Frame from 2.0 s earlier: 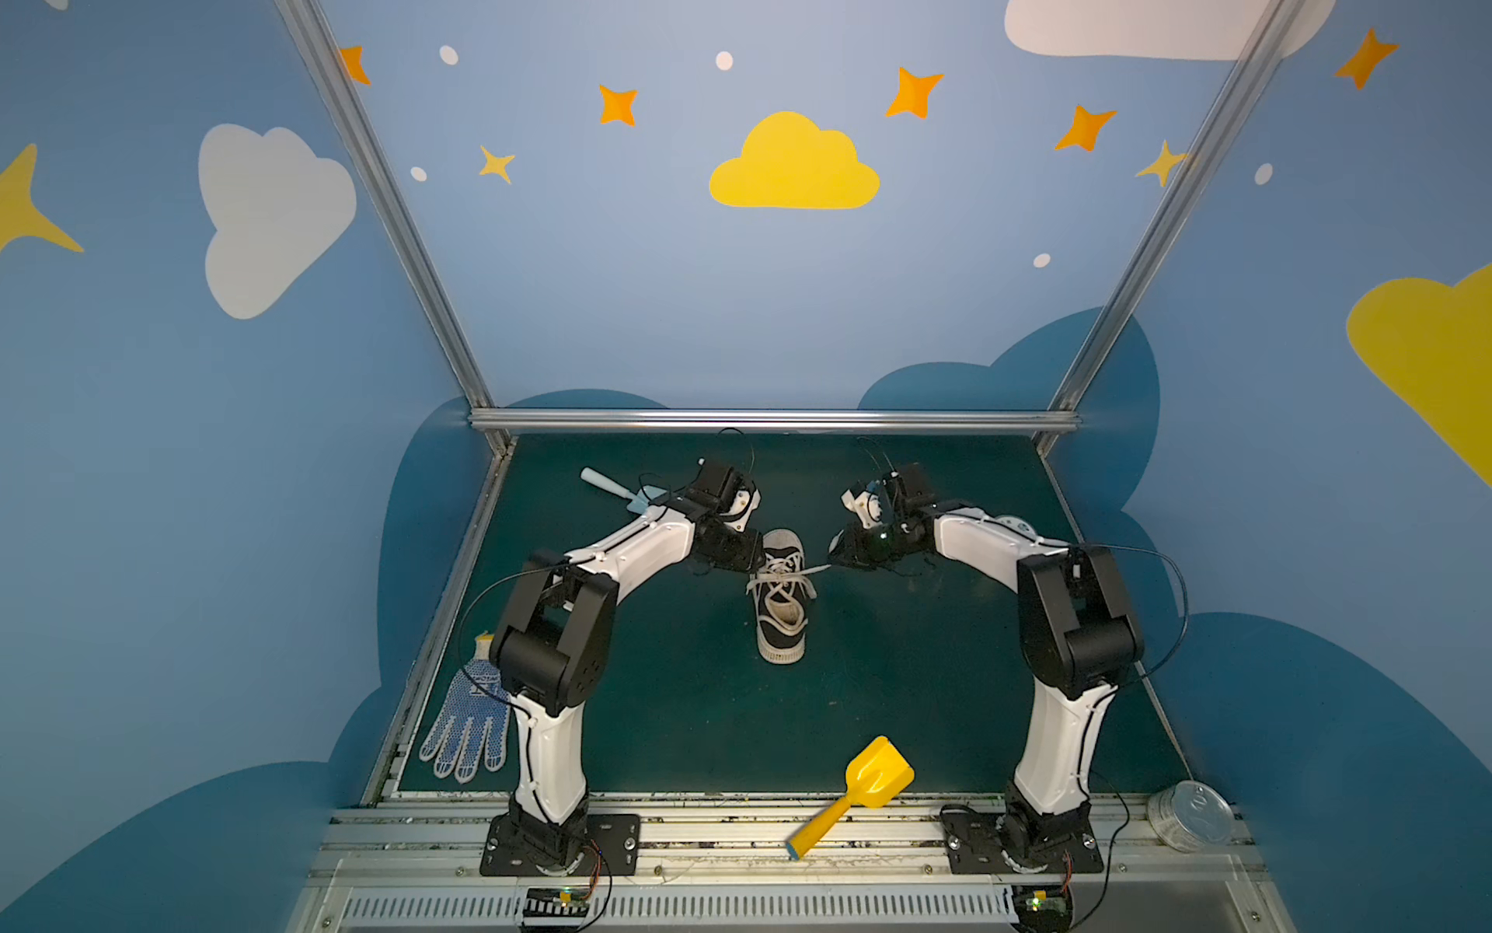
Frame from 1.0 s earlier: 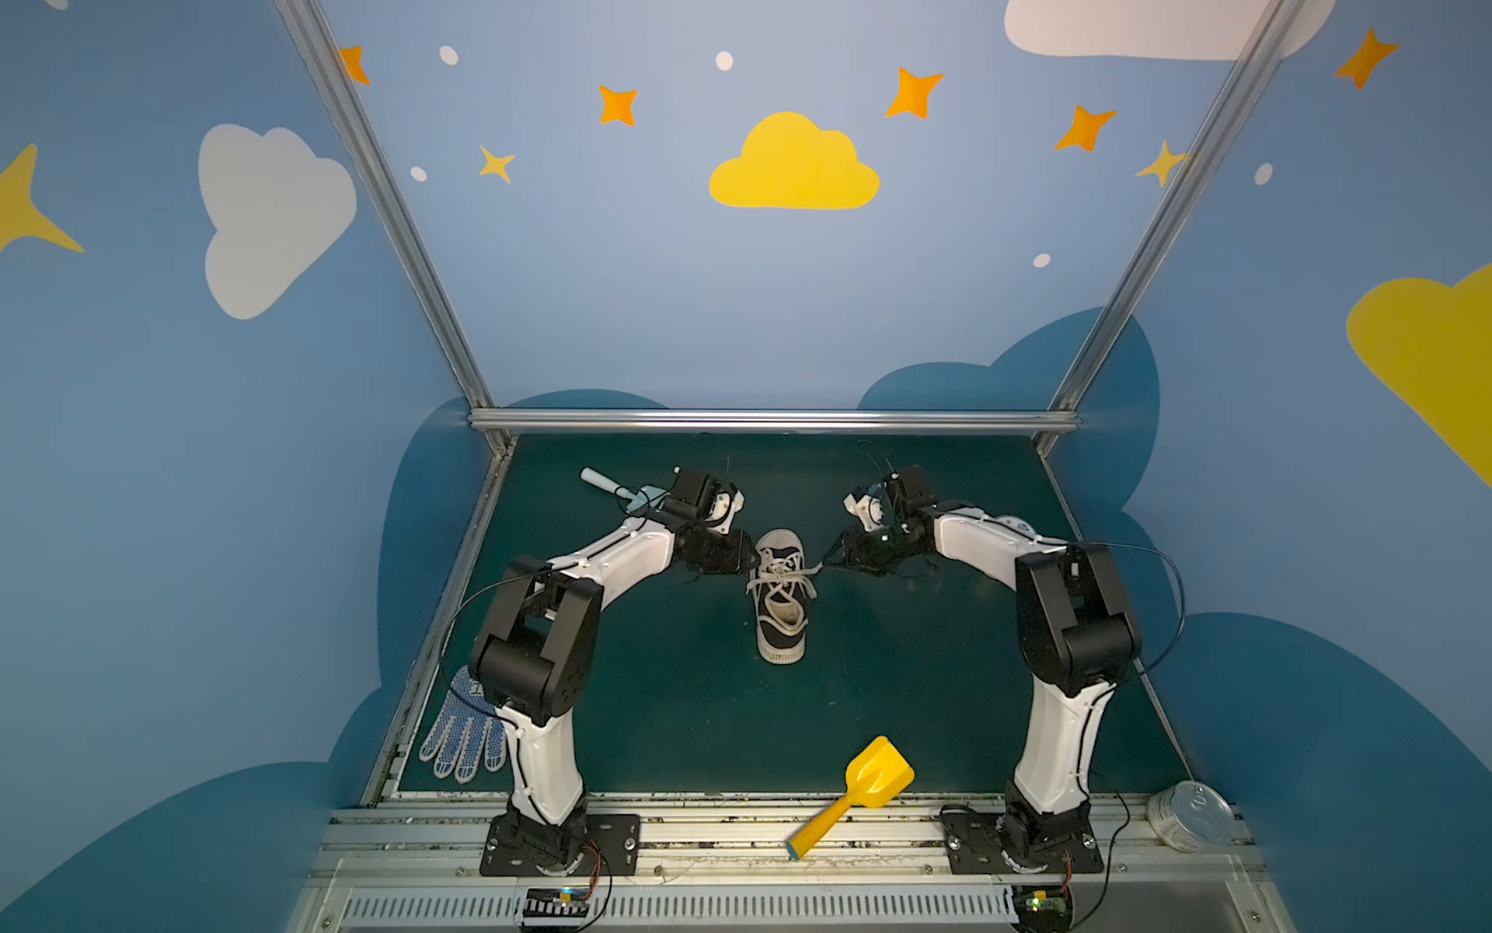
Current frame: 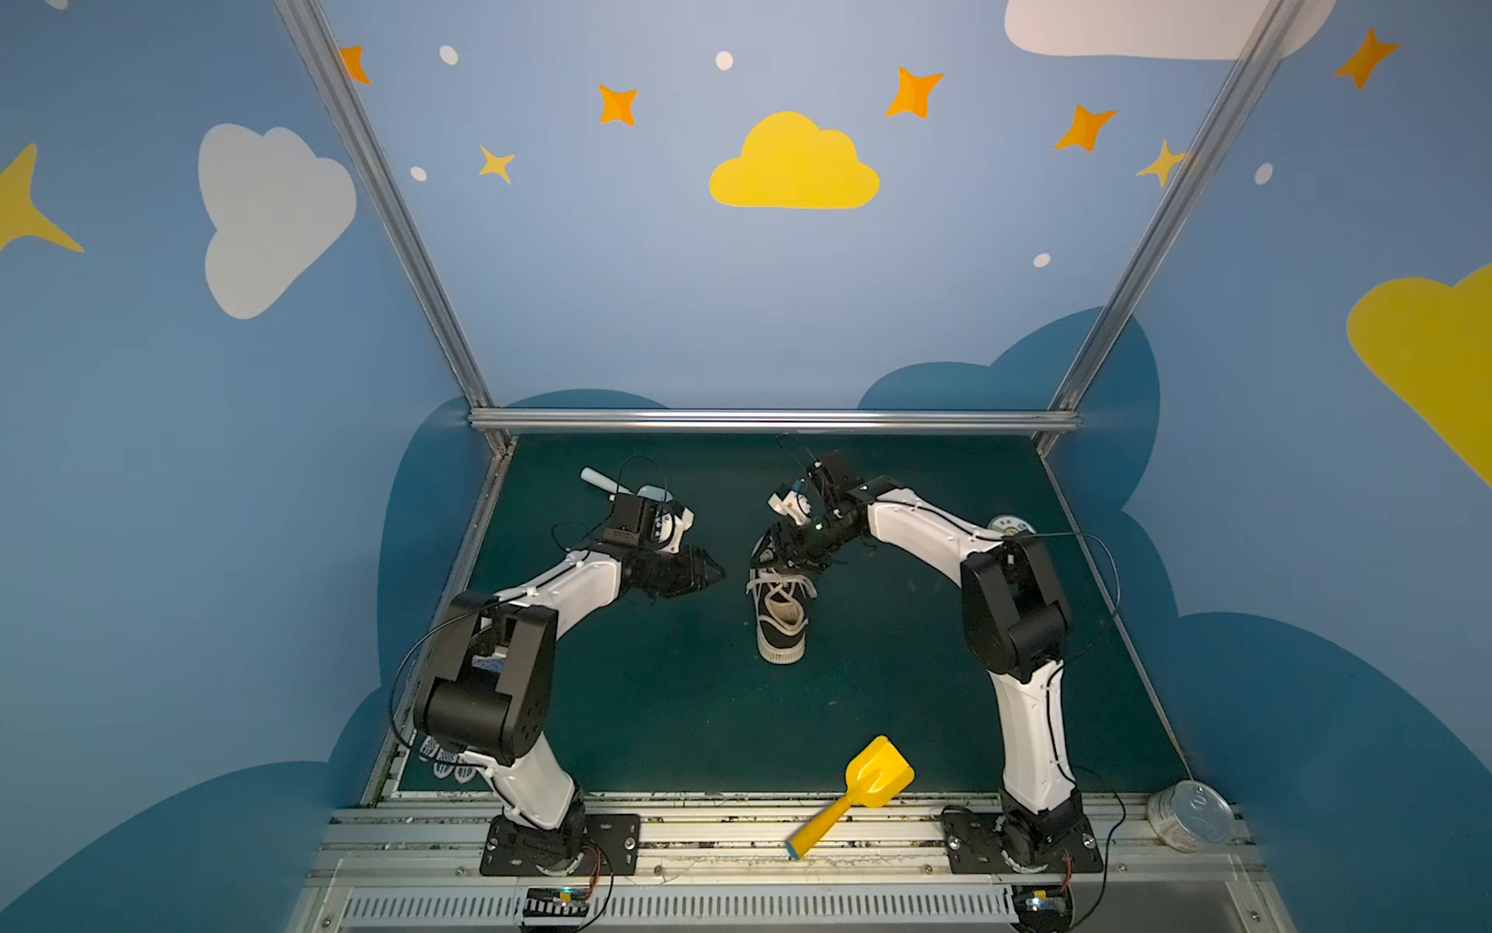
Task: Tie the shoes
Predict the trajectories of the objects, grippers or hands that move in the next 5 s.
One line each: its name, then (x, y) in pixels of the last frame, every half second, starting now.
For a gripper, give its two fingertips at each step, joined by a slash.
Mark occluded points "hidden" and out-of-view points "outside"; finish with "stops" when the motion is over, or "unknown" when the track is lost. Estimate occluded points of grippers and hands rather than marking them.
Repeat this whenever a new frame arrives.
left gripper: (725, 571)/(716, 581) (730, 574)/(720, 581) (752, 572)/(745, 581) (772, 567)/(765, 576) stops
right gripper: (751, 560)/(762, 567) (739, 550)/(751, 555) (741, 553)/(751, 557) (746, 550)/(755, 555) (746, 550)/(755, 555) (749, 548)/(760, 555) (755, 546)/(766, 556) (780, 554)/(792, 564) (805, 562)/(817, 573) stops

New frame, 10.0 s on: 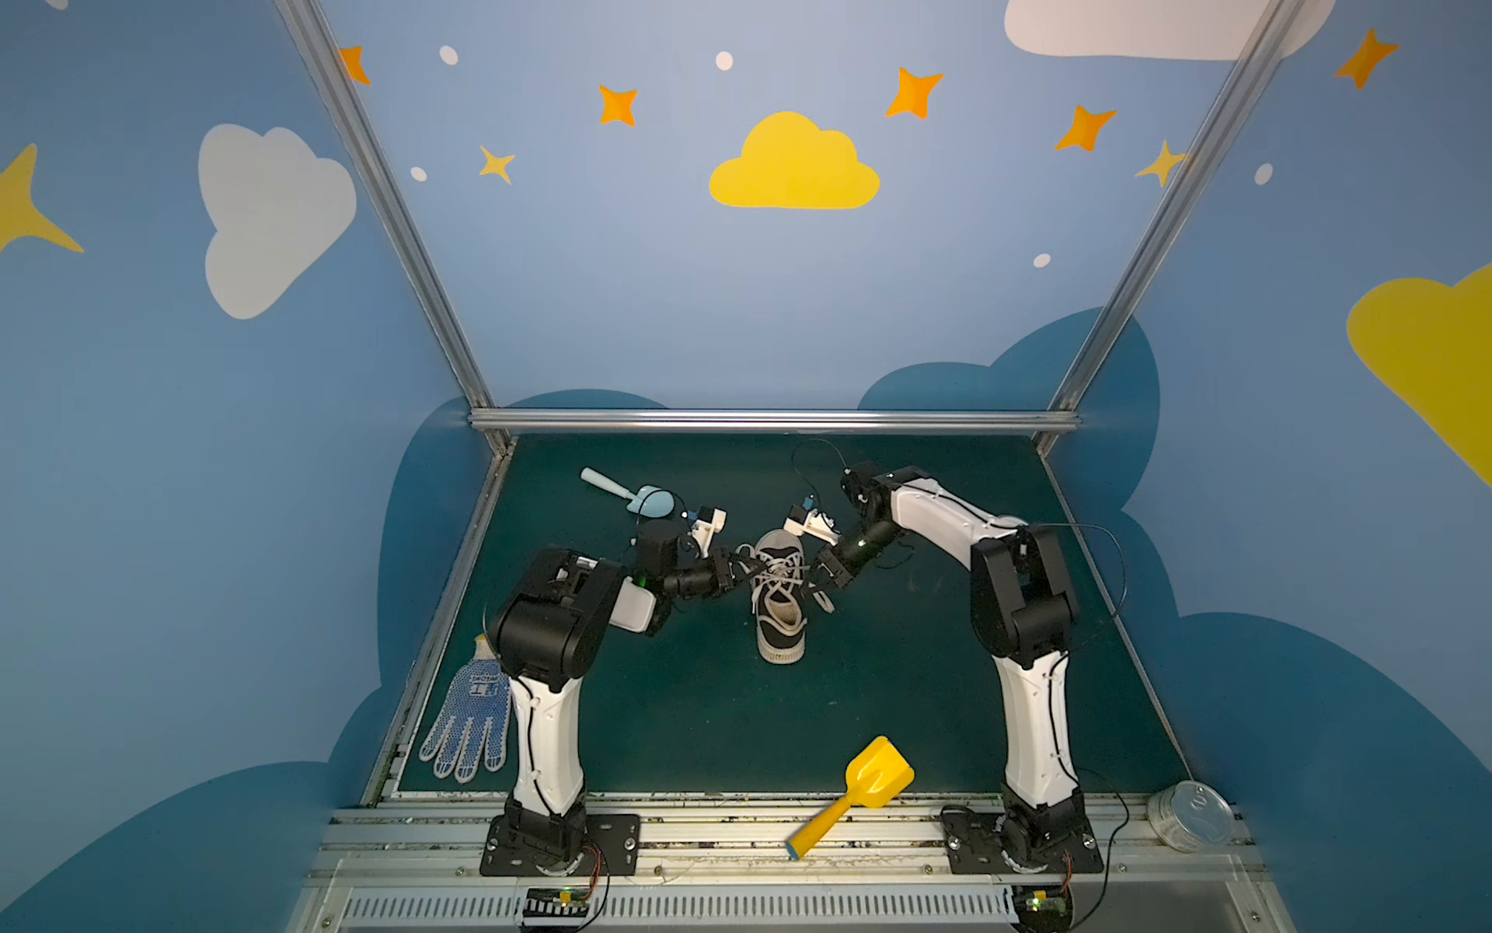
left gripper: (765, 555)/(762, 569) (760, 557)/(760, 574) (746, 553)/(741, 567) (750, 570)/(747, 582) (762, 583)/(760, 597) (768, 591)/(766, 603) (764, 592)/(762, 602) (756, 590)/(754, 597) (749, 591)/(746, 597) (739, 594)/(736, 599) (727, 599)/(725, 603)
right gripper: (809, 581)/(816, 588) (809, 581)/(818, 588) (811, 588)/(823, 597) (809, 572)/(821, 582) (786, 573)/(796, 580) (775, 576)/(785, 583) stops

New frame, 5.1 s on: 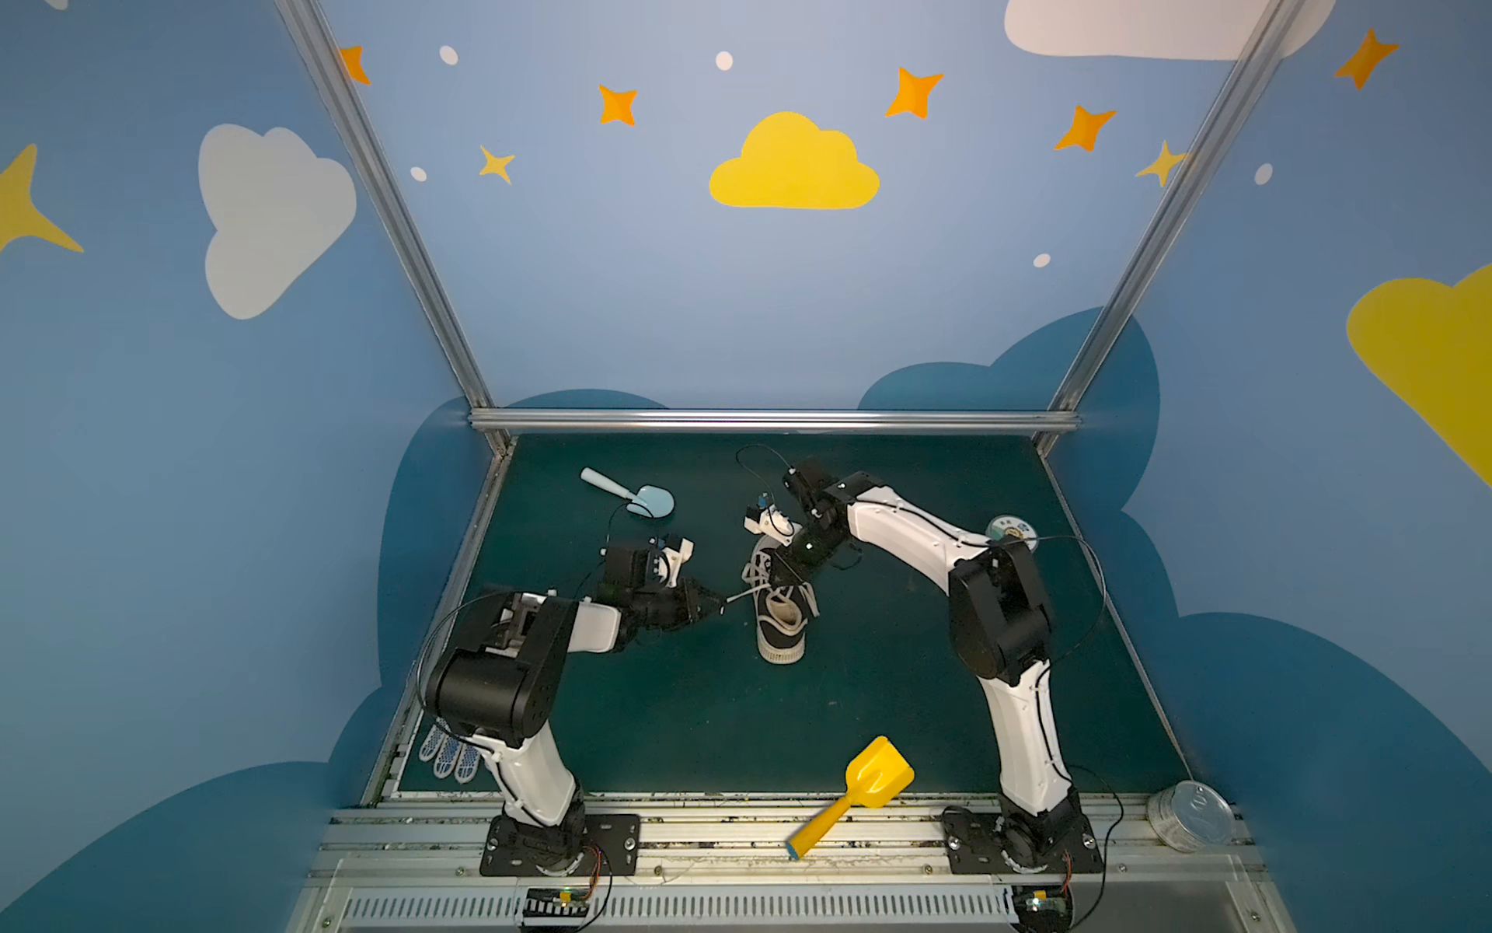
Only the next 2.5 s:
left gripper: (725, 599)/(723, 604) (737, 592)/(732, 606) (711, 568)/(707, 589) (653, 555)/(650, 597) (634, 592)/(634, 623) (636, 581)/(636, 611)
right gripper: (769, 576)/(779, 583) (769, 574)/(779, 583) (803, 555)/(817, 579) (898, 548)/(907, 574) (954, 562)/(951, 592) (951, 576)/(949, 604)

